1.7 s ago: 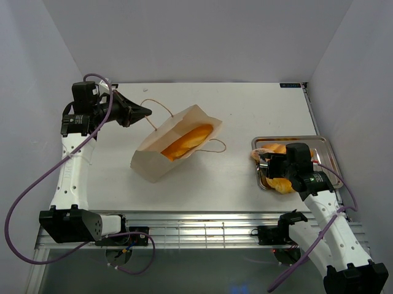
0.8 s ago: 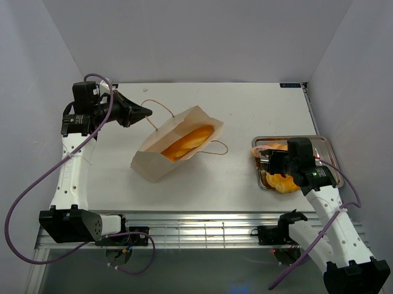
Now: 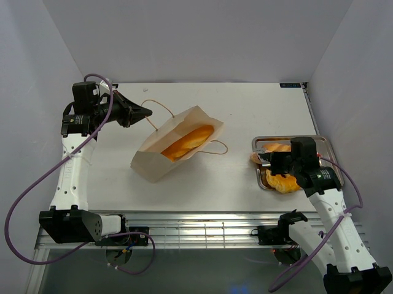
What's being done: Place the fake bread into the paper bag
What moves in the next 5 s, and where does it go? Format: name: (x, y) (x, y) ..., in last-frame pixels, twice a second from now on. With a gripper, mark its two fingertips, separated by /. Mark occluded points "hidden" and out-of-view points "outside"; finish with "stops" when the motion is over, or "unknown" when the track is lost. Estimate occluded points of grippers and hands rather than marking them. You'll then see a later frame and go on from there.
brown paper bag: (176, 145) (176, 145) (177, 137) (182, 130) (192, 138) (185, 149) (171, 152) (174, 157) (177, 151) (197, 142) (208, 140)
long golden baguette: (188, 142) (187, 143) (189, 139) (195, 133) (204, 130) hidden (180, 132) (182, 135) (185, 132) (204, 129) (216, 128)
metal tongs: (263, 158) (263, 165) (254, 155) (245, 138) (244, 128) (233, 119) (228, 123) (233, 130) (236, 117) (242, 115) (246, 122)
robot's left gripper: (151, 111)/(151, 111) (151, 111)/(151, 111) (157, 97)/(157, 97) (178, 84)/(178, 84) (207, 101)/(207, 101) (186, 120)/(186, 120) (180, 110)/(180, 110) (180, 112)/(180, 112) (181, 109)/(181, 109) (183, 113)/(183, 113) (180, 128)/(180, 128)
robot's right gripper: (260, 155)/(260, 156) (261, 166)/(261, 167) (248, 153)/(248, 154) (236, 134)/(236, 135) (234, 125)/(234, 126) (222, 123)/(223, 124) (223, 119)/(224, 119) (230, 139)/(230, 139) (237, 112)/(237, 113) (242, 95)/(242, 95) (242, 125)/(243, 126)

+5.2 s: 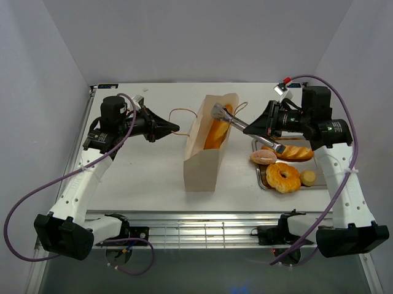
long golden baguette: (218, 128) (221, 131) stops
metal tongs: (247, 128) (257, 141) (262, 144) (265, 145) (269, 151) (270, 152) (273, 158) (277, 164) (304, 155) (295, 163) (272, 192)
robot's right gripper: (244, 130)/(244, 131) (252, 141)/(253, 142) (257, 146)/(258, 146) (261, 144)/(262, 145) (264, 150)/(265, 151) (265, 151)/(265, 151) (267, 157)/(268, 158) (271, 164)/(272, 165) (299, 152)/(300, 155) (294, 153)/(298, 166) (290, 157)/(295, 169)

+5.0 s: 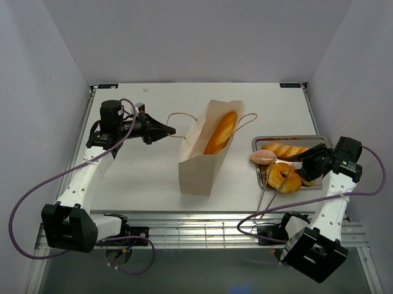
brown paper bag: (209, 146) (209, 147) (209, 147) (205, 147) (202, 146) (201, 146) (199, 146) (198, 147) stops
long golden baguette: (220, 134) (220, 134) (220, 134) (216, 133) (211, 132) (208, 132) (206, 133) (203, 135) (202, 136) stops
metal tongs: (270, 194) (270, 194) (270, 194) (267, 194) (260, 191) (256, 191) (253, 191) (250, 188) (242, 183) (235, 175) (232, 173)
robot's left gripper: (175, 130)/(175, 130) (175, 130)/(175, 130) (175, 133)/(175, 133) (170, 135)/(170, 135) (167, 143)/(167, 143) (166, 142)/(166, 142) (165, 144)/(165, 144) (165, 145)/(165, 145) (165, 148)/(165, 148) stops
robot's right gripper: (290, 158)/(295, 169) (264, 183)/(279, 197) (257, 195)/(277, 204) (260, 198)/(280, 207) (257, 191)/(270, 196) (255, 191)/(257, 192) (244, 183)/(245, 184) (241, 191)/(244, 192) (236, 186)/(241, 186) (230, 178)/(239, 178) (224, 175)/(237, 176)

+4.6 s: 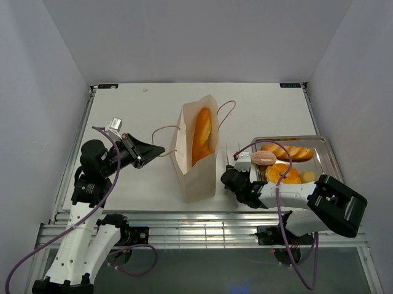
metal tongs: (234, 172) (232, 174) (230, 175) (236, 175) (245, 176) (253, 182) (260, 183) (262, 183) (257, 177) stops
robot's right gripper: (228, 177)/(238, 177) (223, 175)/(237, 176) (226, 178)/(235, 179) (230, 181)/(232, 181) (245, 173)/(246, 174) (249, 180)/(253, 184) (258, 180)/(263, 187) (259, 180)/(263, 188) (253, 173)/(257, 182) stops

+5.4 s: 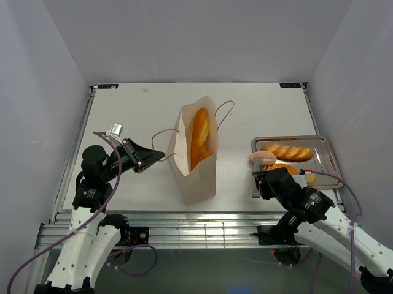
metal tongs: (257, 178) (257, 179) (259, 177) (259, 176) (260, 175) (260, 176) (259, 176) (260, 180) (258, 180) (263, 172) (268, 171)
robot's right gripper: (253, 174)/(256, 182) (254, 175)/(256, 184) (257, 173)/(259, 181) (257, 174)/(258, 179) (258, 172)/(259, 175) (256, 173)/(257, 176) (255, 173)/(256, 181) (257, 177)/(258, 186) (256, 175)/(256, 184) (259, 166)/(259, 175) (269, 171)/(270, 177)

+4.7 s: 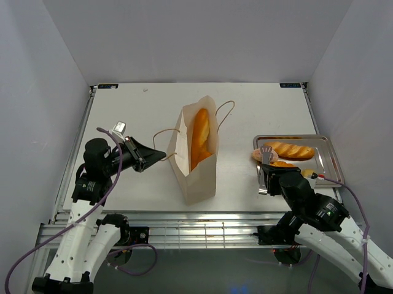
brown paper bag: (195, 149) (197, 150) (199, 150) (200, 150) (200, 150) stops
long golden baguette: (200, 138) (202, 138) (204, 138) (206, 138) (206, 138) (207, 138) (208, 138) stops
metal tongs: (265, 170) (269, 171) (274, 173) (279, 148) (288, 151) (296, 166) (300, 170) (302, 170) (310, 167) (311, 168) (309, 171)
robot's left gripper: (165, 153)/(165, 153) (170, 151)/(170, 151) (173, 143)/(173, 143) (175, 141)/(175, 141) (176, 140)/(176, 140) (178, 140)/(178, 140) (179, 139)/(179, 139) (182, 138)/(182, 138) stops
robot's right gripper: (262, 165)/(261, 173) (273, 171)/(274, 178) (270, 169)/(272, 175) (265, 132)/(266, 137) (285, 149)/(284, 156) (296, 161)/(296, 169) (296, 164)/(297, 172) (295, 169)/(295, 178) (309, 161)/(308, 170) stops

